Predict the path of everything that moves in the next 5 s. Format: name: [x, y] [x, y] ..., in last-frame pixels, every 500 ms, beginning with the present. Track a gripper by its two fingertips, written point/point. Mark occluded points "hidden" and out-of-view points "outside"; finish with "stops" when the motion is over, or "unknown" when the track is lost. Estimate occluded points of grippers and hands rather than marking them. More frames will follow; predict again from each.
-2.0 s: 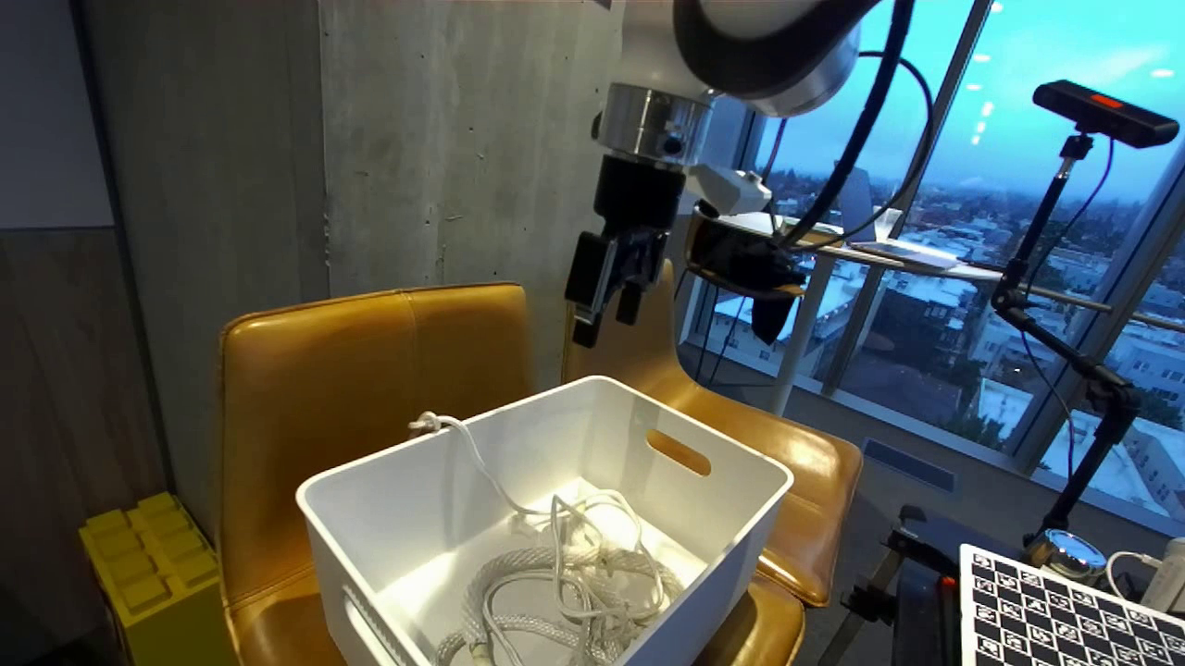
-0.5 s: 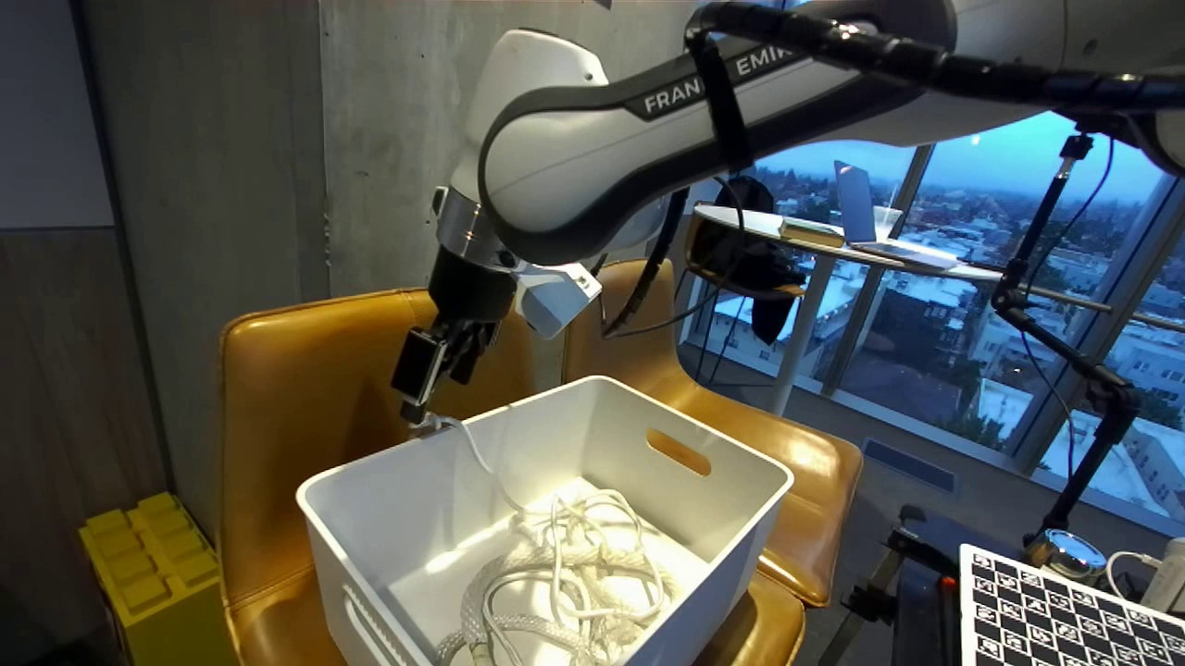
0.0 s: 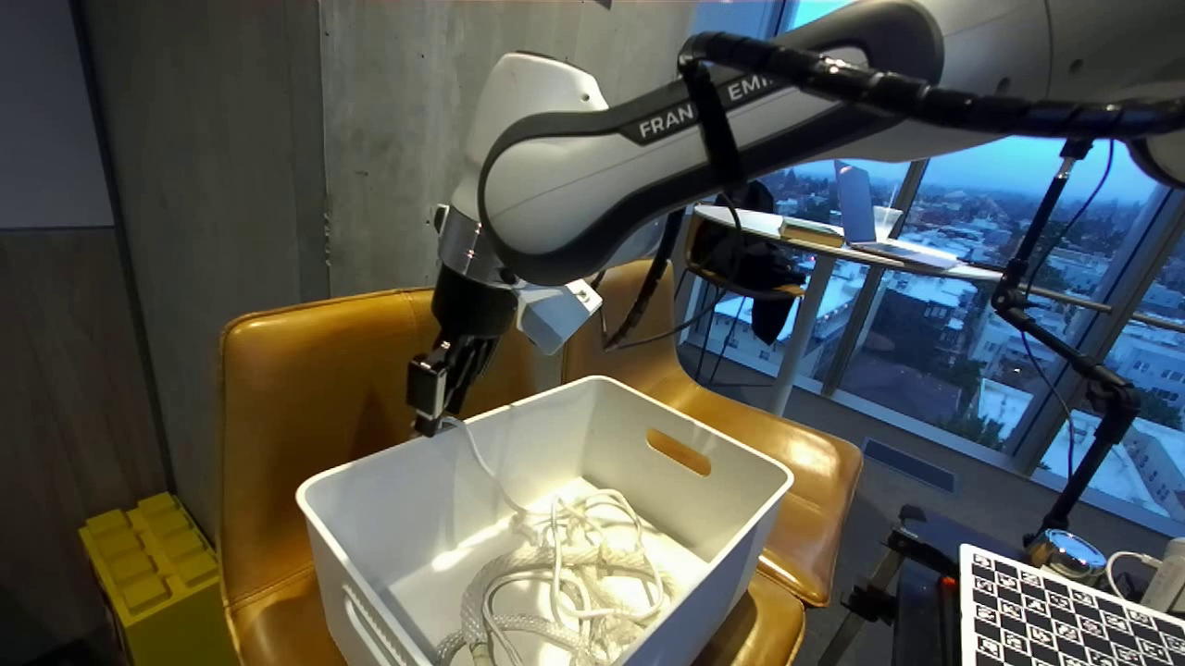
long knotted white rope: [541, 529] [544, 526] [528, 499] [510, 472] [530, 444] [723, 472] [767, 482] [709, 472] [652, 462] [575, 493] [556, 550]
gripper: [453, 408]/[429, 430] [443, 417]/[441, 420] [418, 367]/[415, 369] [403, 293]/[398, 295] [523, 230]/[519, 231] [838, 258]/[843, 262] outside [987, 205]/[990, 204] [718, 191]/[716, 190] [595, 265]/[591, 265] [589, 360]/[577, 363]

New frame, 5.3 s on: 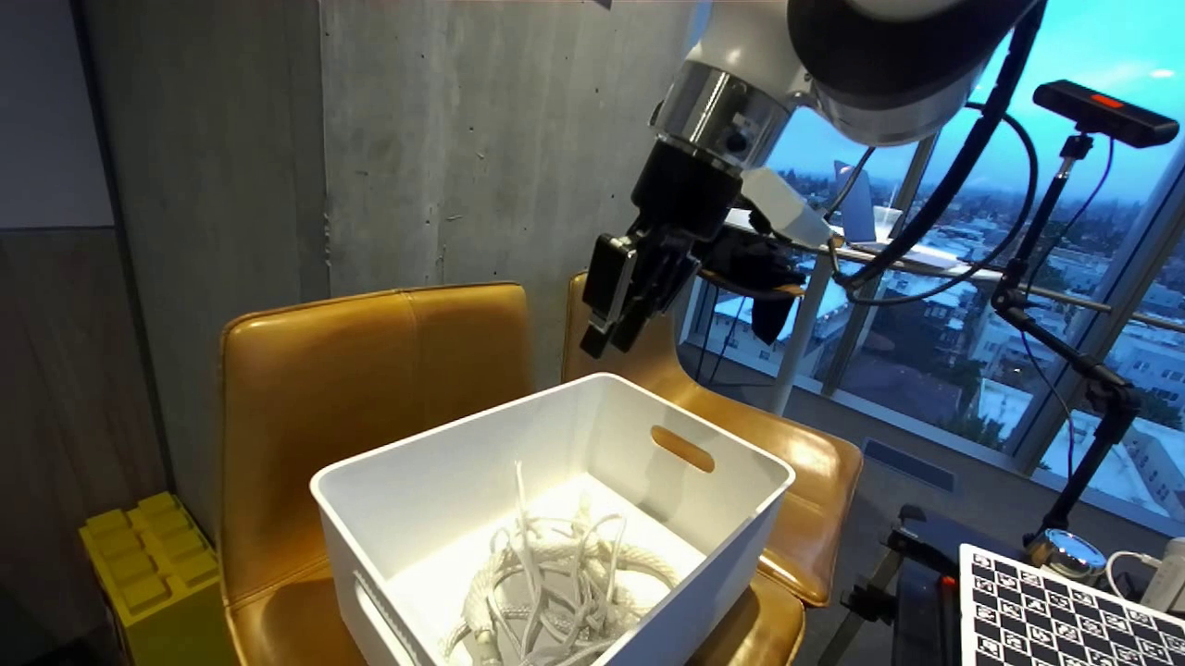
gripper: [617, 348]/[592, 354] [689, 271]/[645, 264] [706, 328]/[659, 318] [691, 383]/[643, 370] [681, 411]/[634, 394] [674, 437]/[627, 419] [660, 451]/[614, 432] [647, 462]/[607, 446] [627, 456]/[614, 451] [619, 454]/[614, 452] [586, 391]/[580, 389]

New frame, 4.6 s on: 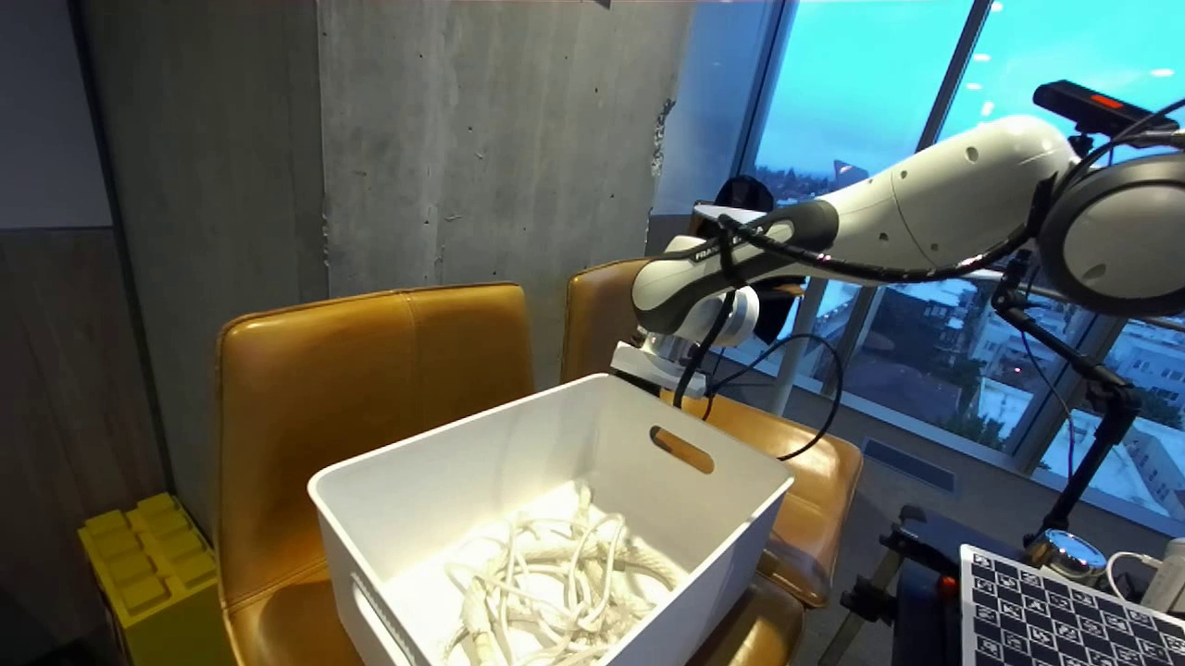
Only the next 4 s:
short frayed white rope: hidden hidden hidden [546, 279] [639, 354] [640, 410] [595, 564] [589, 585] [589, 585]
gripper: [614, 449]/[609, 448] [575, 366]/[569, 364] [543, 231]/[537, 226] [565, 132]/[556, 125] [644, 233]/[636, 228] [643, 273]/[634, 268] [664, 287]/[624, 264] [697, 313]/[645, 287] [697, 314]/[646, 288]

